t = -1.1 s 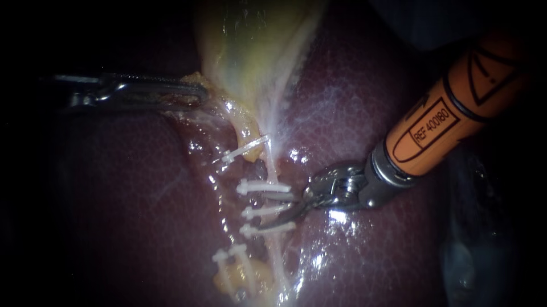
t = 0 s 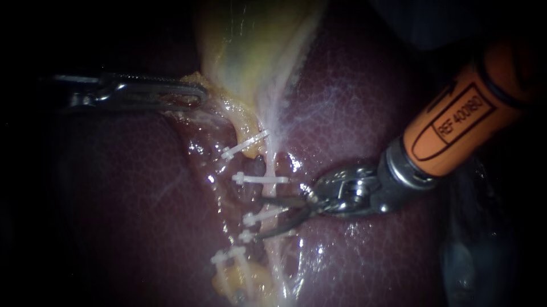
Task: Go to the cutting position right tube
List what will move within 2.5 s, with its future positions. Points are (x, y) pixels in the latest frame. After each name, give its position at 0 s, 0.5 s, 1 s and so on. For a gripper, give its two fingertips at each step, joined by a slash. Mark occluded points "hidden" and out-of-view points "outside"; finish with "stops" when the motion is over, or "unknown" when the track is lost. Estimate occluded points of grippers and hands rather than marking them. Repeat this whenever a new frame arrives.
pale pink tube with white clips: (271, 210) (271, 210) (271, 210) (266, 210) (258, 210) (249, 211)
right gripper: (258, 200)/(254, 238) (265, 194)/(264, 229) (272, 189)/(275, 219) (258, 187)/(266, 216) (229, 189)/(245, 216) (201, 190)/(224, 217)

